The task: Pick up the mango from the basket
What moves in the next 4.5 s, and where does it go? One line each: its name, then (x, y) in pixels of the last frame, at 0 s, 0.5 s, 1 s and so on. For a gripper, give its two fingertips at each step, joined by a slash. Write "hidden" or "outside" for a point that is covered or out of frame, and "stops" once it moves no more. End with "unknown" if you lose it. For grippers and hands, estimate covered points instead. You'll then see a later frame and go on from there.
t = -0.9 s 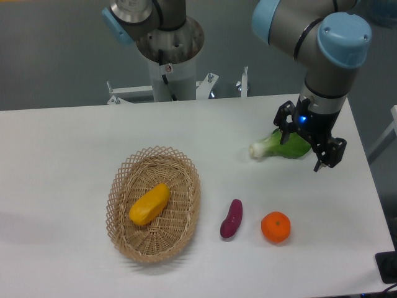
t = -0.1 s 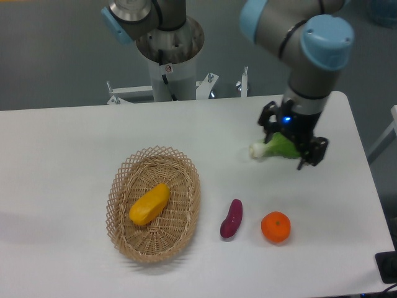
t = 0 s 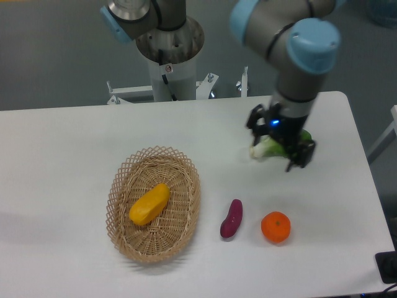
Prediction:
yellow mango: (150, 204) (150, 204) (150, 204) (150, 204) (149, 204) (148, 204) (160, 207) (196, 202) (247, 181) (272, 168)
gripper: (293, 165)/(262, 142) (214, 190)/(183, 171) (169, 201)/(141, 183) (160, 210)/(134, 191) (158, 214)/(133, 197) (151, 213)/(140, 204) (153, 218)/(141, 209) (196, 215)/(182, 206) (259, 188)/(245, 177) (290, 169)/(277, 157)

